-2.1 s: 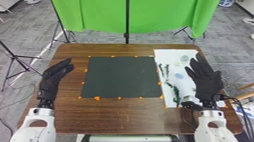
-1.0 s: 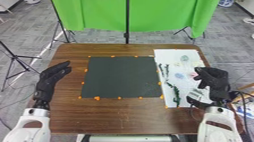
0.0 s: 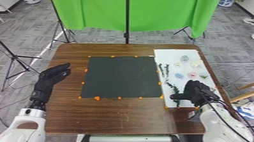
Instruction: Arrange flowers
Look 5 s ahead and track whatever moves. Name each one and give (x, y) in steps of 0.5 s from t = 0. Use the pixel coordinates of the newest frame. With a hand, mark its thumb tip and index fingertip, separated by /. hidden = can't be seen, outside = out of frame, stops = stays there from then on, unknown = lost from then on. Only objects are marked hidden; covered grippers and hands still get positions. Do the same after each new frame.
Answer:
dark green leafy sprig: (175, 93) (175, 93) (174, 94) (175, 93) (167, 86) (140, 77) (107, 74) (105, 80) (104, 83) (103, 85) (101, 87)
left hand: (66, 73)/(70, 64) (68, 74)/(71, 65) (69, 74)/(72, 66) (69, 75)/(73, 66) (62, 74)/(65, 65) (50, 73)/(54, 64) (49, 74)/(53, 66) (55, 76)/(58, 67) (60, 77)/(63, 69) (63, 78)/(65, 69) (64, 78)/(67, 70)
right hand: (171, 97)/(186, 88) (170, 97)/(181, 87) (172, 96)/(177, 89) (174, 95)/(176, 88) (167, 86)/(170, 80) (140, 77)/(143, 71) (108, 74)/(110, 67) (106, 78)/(109, 71) (105, 81)/(108, 74) (104, 82)/(108, 75) (102, 84)/(109, 75)

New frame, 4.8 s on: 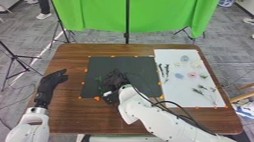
light green branching sprig: (205, 93) (205, 93) (205, 93) (205, 93) (205, 93) (205, 93) (206, 91) (197, 80) (152, 68) (136, 74) (120, 79)
left hand: (63, 78)/(66, 69) (64, 78)/(67, 70) (63, 79)/(65, 71) (59, 79)/(62, 71) (57, 80)/(60, 72) (58, 82)/(61, 74) (58, 83)/(62, 75) (59, 83)/(62, 75) (59, 83)/(62, 75) (60, 84)/(63, 76) (61, 84)/(64, 76)
right hand: (102, 84)/(109, 75) (102, 83)/(109, 75) (122, 75)/(130, 67) (155, 61)/(166, 54) (184, 63)/(196, 57) (203, 87)/(214, 80) (206, 91)/(212, 84) (196, 78)/(202, 71) (152, 65)/(157, 59) (136, 71)/(140, 65) (119, 77)/(123, 71)

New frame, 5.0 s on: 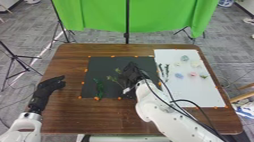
light green branching sprig: (120, 79) (119, 82) (119, 84) stops
right hand: (119, 77)/(123, 71) (118, 80)/(123, 74) (117, 84)/(122, 77) (119, 85)/(124, 78) (120, 86)/(126, 80) (121, 90)/(127, 84) (122, 85)/(130, 78) (136, 73)/(145, 65) (155, 60)/(165, 54) (156, 64)/(166, 58) (156, 69)/(166, 63)

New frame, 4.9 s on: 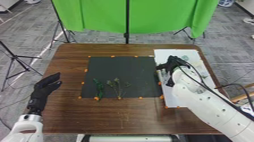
dark forked sprig: (164, 72) hidden hidden (153, 69) (141, 80) (141, 82) (142, 83) (143, 84) (139, 84) (137, 84) (137, 84)
left hand: (61, 82)/(60, 73) (62, 83)/(62, 74) (62, 83)/(62, 74) (63, 84)/(62, 75) (63, 84)/(63, 75) (63, 85)/(64, 76) stops
right hand: (156, 68)/(167, 62) (158, 73)/(160, 66) (155, 69)/(158, 64) (150, 69)/(153, 64) (139, 80)/(143, 74) (139, 82)/(143, 78) (140, 83)/(144, 78) (141, 81)/(146, 78) (140, 79)/(148, 76) (136, 74)/(144, 71) (169, 58)/(178, 50)

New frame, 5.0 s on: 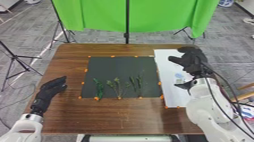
light blue flower: (179, 76) (179, 76) (179, 75) (177, 70) (146, 52) (118, 50) (104, 63) (89, 75) (86, 81) (91, 84) (93, 85)
left hand: (65, 86)/(66, 77) (65, 86)/(66, 77) (65, 86)/(67, 77) (63, 85)/(64, 76) (51, 82)/(50, 72) (45, 81)/(43, 71) (47, 82)/(44, 72) (48, 83)/(46, 73) (50, 84)/(48, 74) (51, 85)/(50, 75) (51, 87)/(50, 77)
right hand: (169, 58)/(178, 50) (172, 66)/(179, 59) (175, 74)/(179, 67) (174, 72)/(177, 65) (146, 54)/(145, 46) (119, 52)/(115, 42) (104, 62)/(99, 53) (89, 72)/(84, 64) (85, 77)/(80, 69) (89, 78)/(86, 70) (94, 69)/(93, 57)

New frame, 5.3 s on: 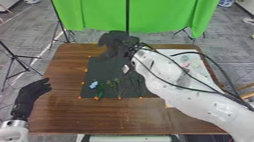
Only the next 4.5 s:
pink flower: (192, 75) hidden hidden (192, 75) hidden (183, 62) (138, 49) (103, 61) (96, 70) (96, 72)
left hand: (50, 88)/(49, 78) (50, 92)/(48, 82) (50, 93)/(50, 83) (51, 95)/(51, 84) (51, 95)/(51, 85) (51, 95)/(51, 85) (53, 94)/(53, 84) (56, 92)/(56, 82) (59, 90)/(59, 81) (61, 90)/(61, 80)
right hand: (98, 59)/(99, 43) (165, 62)/(170, 49) (177, 69)/(182, 59) (186, 75)/(191, 67) (187, 76)/(190, 68) (182, 63)/(183, 56) (138, 49)/(137, 41) (103, 61)/(100, 53) (96, 70)/(93, 62) (96, 72)/(93, 64)

